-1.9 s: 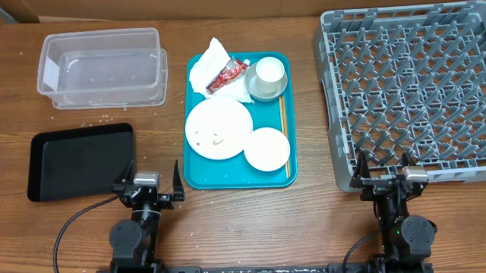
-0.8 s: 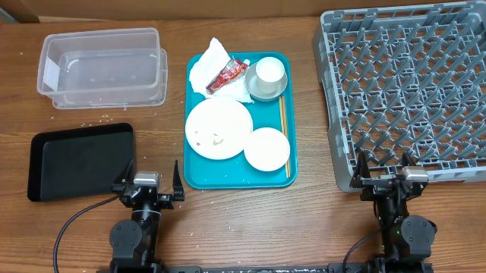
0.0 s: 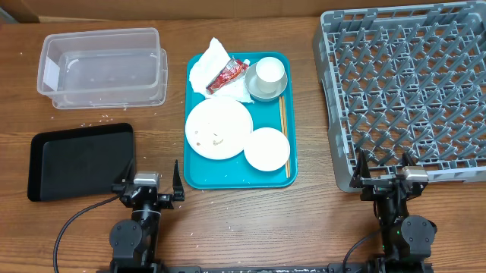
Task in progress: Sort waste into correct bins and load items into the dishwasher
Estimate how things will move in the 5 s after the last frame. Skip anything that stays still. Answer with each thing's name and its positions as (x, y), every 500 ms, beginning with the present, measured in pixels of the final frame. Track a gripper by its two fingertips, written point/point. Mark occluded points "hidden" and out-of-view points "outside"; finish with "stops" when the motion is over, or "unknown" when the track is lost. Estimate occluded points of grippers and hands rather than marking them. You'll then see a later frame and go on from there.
red wrapper: (228, 74) (228, 74) (228, 74) (228, 74) (228, 74) (228, 74) (228, 74) (220, 68) (200, 52) (181, 36) (136, 52)
robot's left gripper: (133, 160)/(175, 161) (137, 150)/(187, 166) (130, 97)/(181, 115) (185, 41)/(222, 52) (212, 61)/(244, 72) (207, 73)/(230, 85) (219, 73)/(231, 80) (227, 77)/(227, 77) (227, 66)/(227, 66) (168, 16)/(168, 16) (115, 51)/(122, 39)

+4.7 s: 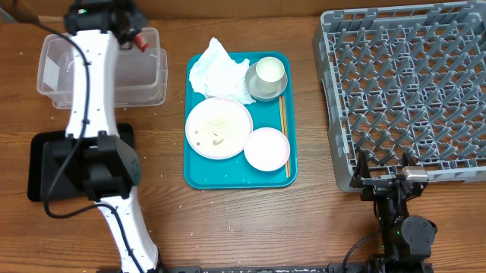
red wrapper: (139, 40) (134, 60) (130, 74) stops
crumpled white napkin: (230, 82) (230, 82) (230, 82) (230, 82) (230, 82) (229, 82) (221, 80) (201, 74) (163, 78) (125, 82) (107, 80)
robot's left gripper: (129, 28)/(129, 28) (118, 53)/(127, 35) (206, 50)/(220, 46) (204, 78)/(229, 77) (199, 94)/(221, 88) (214, 92)/(216, 92) (209, 77)/(209, 77) (186, 45)/(186, 45) (121, 31)/(121, 31) (89, 48)/(90, 48) (84, 54)/(104, 30)

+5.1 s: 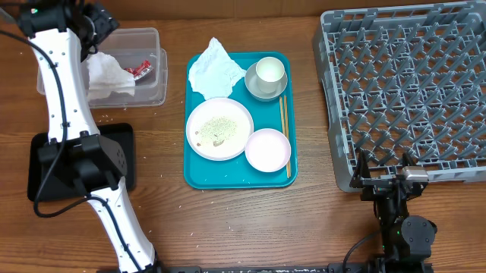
crumpled white napkin: (215, 70) (215, 70) (215, 70) (215, 70) (215, 70) (215, 72) (213, 77) (166, 62) (105, 53) (85, 83) (84, 86)
robot's left gripper: (93, 46)/(115, 25) (188, 49)/(210, 45) (199, 66)/(221, 69) (211, 74)/(211, 74) (204, 60)/(226, 61) (218, 77)/(238, 79) (224, 80)/(224, 80) (173, 17)/(173, 17) (93, 26)/(93, 26) (93, 44)/(111, 20) (175, 26)/(197, 20)

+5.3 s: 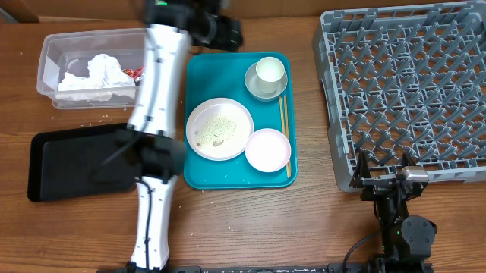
robot's left gripper: (218, 38)/(245, 42) (186, 38)/(223, 35) (123, 55)/(152, 33) (127, 57)/(155, 34) stops
robot's right gripper: (362, 151)/(402, 153) (362, 151)/(402, 153) (362, 151)/(402, 153) (358, 150)/(397, 142) (420, 174)/(472, 160) (371, 7)/outside (286, 9)/(311, 10) (260, 21)/(296, 20) (248, 34)/(281, 34) (247, 57)/(266, 58) (249, 68)/(265, 68)

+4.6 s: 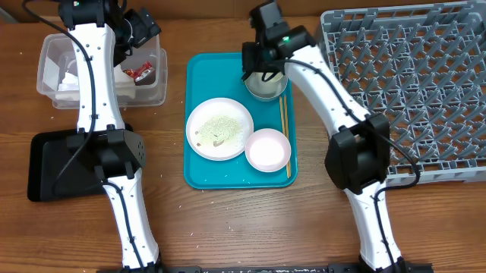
white cup: (270, 74) (269, 74) (268, 75) (268, 75) (268, 75) hidden (400, 25) (400, 35) (396, 39) (395, 42) (395, 44)
robot's right gripper: (244, 62)/(260, 63) (251, 67)/(267, 67) (254, 73)/(265, 73) (258, 74)/(259, 74) (262, 73)/(262, 73) (361, 8)/(361, 8) (427, 15)/(427, 15) (413, 28)/(413, 28) (404, 34)/(404, 34) (415, 34)/(414, 40) (448, 47)/(446, 58)

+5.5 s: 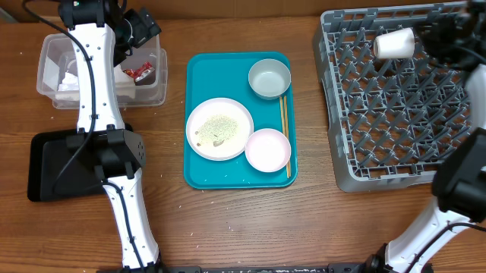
white cup: (395, 44) (395, 44) (398, 46) (402, 51) stops
robot's right gripper: (411, 24)/(413, 27) (409, 29)/(413, 34) (421, 45)/(425, 49) (425, 26)/(429, 31) (303, 29)/(328, 34) (245, 75)/(271, 67) (238, 93)/(254, 84) (248, 92)/(257, 88) (253, 92)/(254, 92) (253, 53)/(253, 53) (367, 22)/(367, 22)

